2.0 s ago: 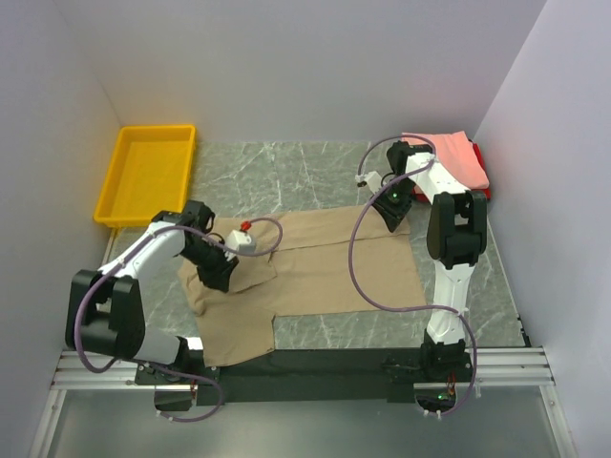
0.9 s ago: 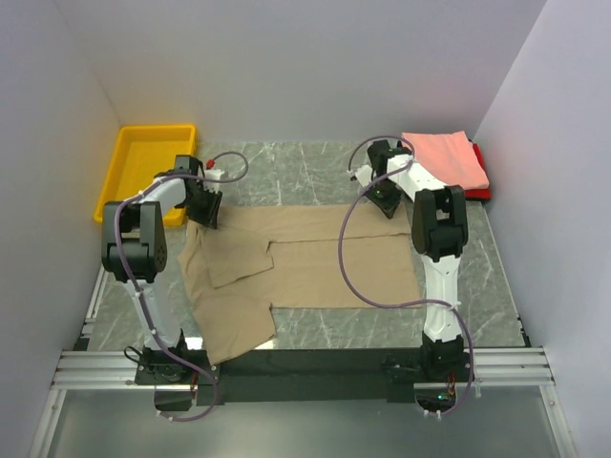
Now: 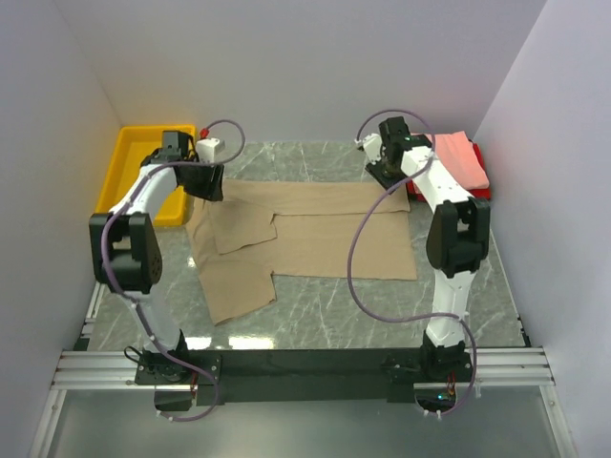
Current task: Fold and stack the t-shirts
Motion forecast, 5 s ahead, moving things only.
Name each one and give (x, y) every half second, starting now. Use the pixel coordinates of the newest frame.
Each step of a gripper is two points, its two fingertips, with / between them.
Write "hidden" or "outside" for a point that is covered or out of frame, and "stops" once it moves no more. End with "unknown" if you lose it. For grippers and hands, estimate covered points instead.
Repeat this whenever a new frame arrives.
tan t-shirt: (295, 239) (295, 239) (299, 243) (299, 243) (299, 243) (298, 244) (295, 248) (293, 258) (297, 249) (299, 243) (301, 239)
robot's left gripper: (210, 194)/(223, 199) (211, 249)/(219, 253) (205, 255)/(217, 262) (205, 263)/(212, 273) (207, 271)/(214, 282) (213, 284)/(218, 296) (213, 298)/(213, 298) (210, 308)/(210, 308) (205, 277)/(205, 277) (208, 248)/(208, 248) (213, 239)/(213, 239)
robot's right gripper: (389, 193)/(396, 187) (390, 245)/(393, 243) (397, 250)/(404, 243) (404, 275)/(409, 266) (413, 286)/(416, 278) (417, 277)/(417, 277) (418, 274)/(418, 274) (423, 274)/(423, 274) (426, 255)/(426, 255) (416, 228)/(416, 228) (410, 220)/(410, 220)

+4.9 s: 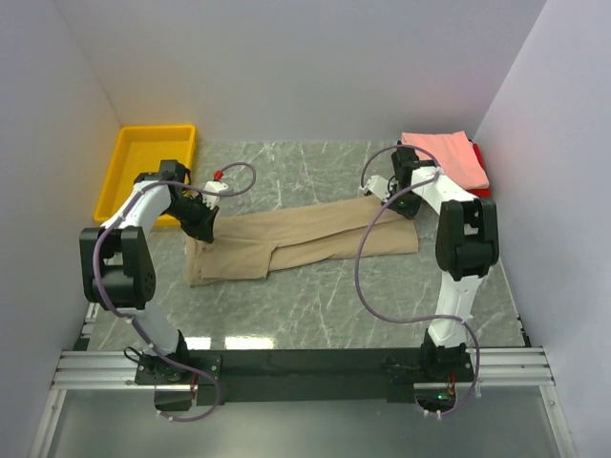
robot's left gripper: (213, 241)/(213, 241) (208, 234)/(217, 240) (193, 258)/(202, 264) (187, 274)/(197, 278) (191, 280)/(191, 280) (182, 271)/(189, 276) (217, 263)/(222, 278) (264, 270)/(267, 290) (269, 274)/(270, 280) (269, 261)/(269, 261) (270, 232)/(270, 232)
robot's right gripper: (410, 218)/(410, 218) (406, 213)/(412, 202) (406, 231)/(412, 223) (405, 261)/(411, 252) (414, 250)/(414, 250) (413, 263)/(417, 253) (375, 230)/(379, 224) (371, 238)/(375, 233) (378, 241)/(382, 236) (378, 241)/(382, 237) (371, 230)/(376, 226)

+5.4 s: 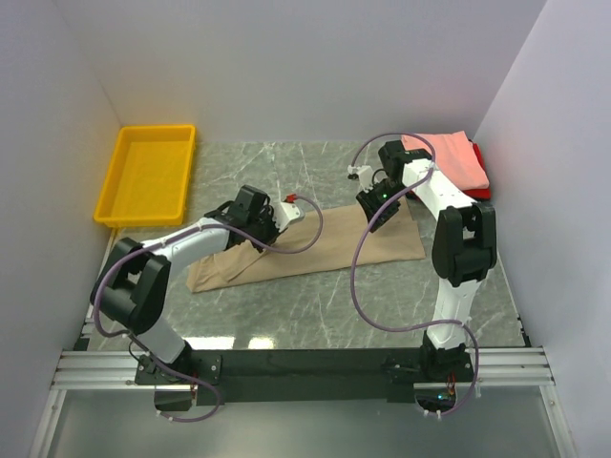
tan t-shirt: (305, 245) (305, 245) (309, 249) (314, 250) (313, 246) (308, 245) (301, 241) (298, 239) (295, 239) (290, 239) (290, 239)
robot's left gripper: (274, 240)/(275, 241) (271, 233)/(278, 245) (234, 248)/(242, 254) (236, 240)/(242, 242) (244, 176)/(257, 182) (241, 192)/(252, 194) (264, 189)/(272, 191) (268, 168)/(284, 174) (238, 144)/(257, 159) (223, 240)/(236, 259) (240, 303)/(237, 327)
robot's right gripper: (371, 231)/(376, 227) (371, 228)/(375, 225) (381, 233)/(382, 233) (385, 284)/(386, 283) (384, 261)/(384, 261) (350, 298)/(350, 297) (346, 283)/(350, 278) (349, 265)/(353, 261) (333, 289)/(334, 285) (323, 307)/(325, 300) (339, 334)/(334, 315)

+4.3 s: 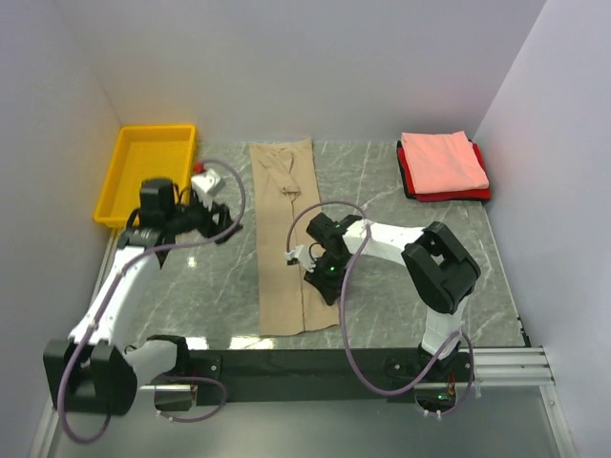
tan t-shirt: (290, 239) (290, 239) (290, 239) (290, 239) (290, 238) (290, 230) (289, 212) (288, 202) stops
robot's left gripper: (226, 210)/(243, 225) (227, 285)/(230, 309) (260, 313)/(253, 333) (269, 323)/(262, 340) (266, 331)/(266, 331) (268, 308)/(268, 308) (263, 247)/(263, 247) (261, 207)/(261, 207) (250, 185)/(254, 199) (257, 239)/(259, 255) (264, 252)/(265, 268)
robot's right gripper: (328, 304)/(329, 301) (335, 314)/(334, 295) (335, 334)/(329, 318) (332, 326)/(331, 324) (331, 324)/(331, 324) (333, 295)/(333, 295) (328, 245)/(328, 245) (319, 204)/(319, 204) (325, 202)/(325, 190) (328, 256)/(326, 242) (325, 260)/(323, 249)

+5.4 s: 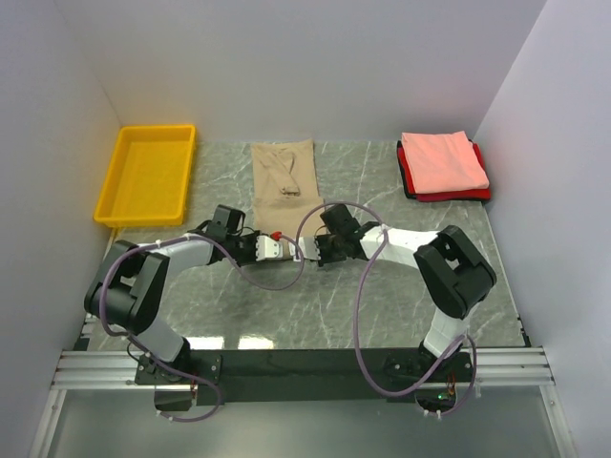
tan t-shirt: (288, 200) (286, 202) (285, 231) (288, 250) (288, 244) (291, 234) (291, 233) (291, 233) (289, 233) stops
robot's left gripper: (264, 252)/(264, 259) (264, 255)/(264, 255) (257, 284)/(257, 284) (252, 283)/(252, 283) (256, 213)/(256, 213) (262, 203)/(263, 206) (249, 189)/(256, 195) (264, 207)/(269, 205) (252, 200)/(256, 198) (271, 248)/(274, 246) (267, 244)/(269, 243)
robot's right gripper: (324, 253)/(324, 253) (327, 254)/(327, 254) (333, 276)/(333, 276) (337, 271)/(337, 271) (327, 210)/(327, 210) (325, 204)/(325, 202) (318, 186)/(320, 181) (298, 222)/(300, 221) (299, 227)/(302, 226) (298, 244)/(300, 244) (296, 236)/(298, 236)

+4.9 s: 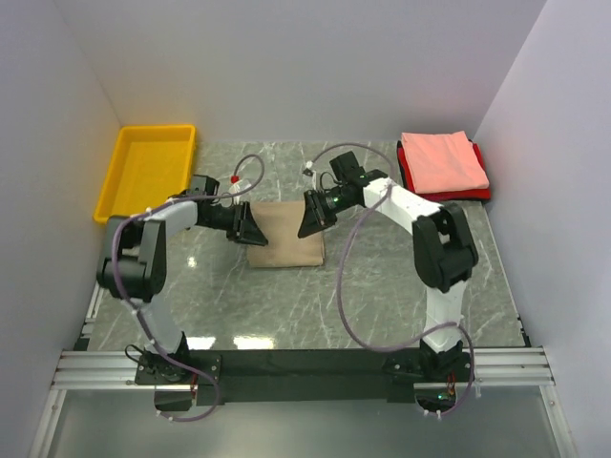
tan t-shirt: (285, 234) (284, 233) (284, 233) (284, 233) (284, 233) (284, 232) (288, 231) (294, 231) (320, 217) (360, 199) (389, 171)
robot's left gripper: (265, 244)/(268, 243) (263, 267)/(265, 264) (263, 233)/(270, 240) (312, 257)/(316, 273) (314, 264)/(314, 267) (316, 252)/(316, 252) (321, 245)/(321, 245) (327, 237)/(327, 237) (316, 221)/(322, 231) (277, 194)/(297, 213) (270, 198)/(292, 215)
robot's right gripper: (298, 237)/(300, 237) (298, 267)/(299, 267) (318, 232)/(323, 233) (334, 234)/(343, 239) (329, 232)/(343, 241) (323, 230)/(336, 245) (310, 224)/(320, 240) (304, 213)/(311, 225) (312, 212)/(312, 212) (370, 185)/(370, 185) (402, 143)/(402, 143)

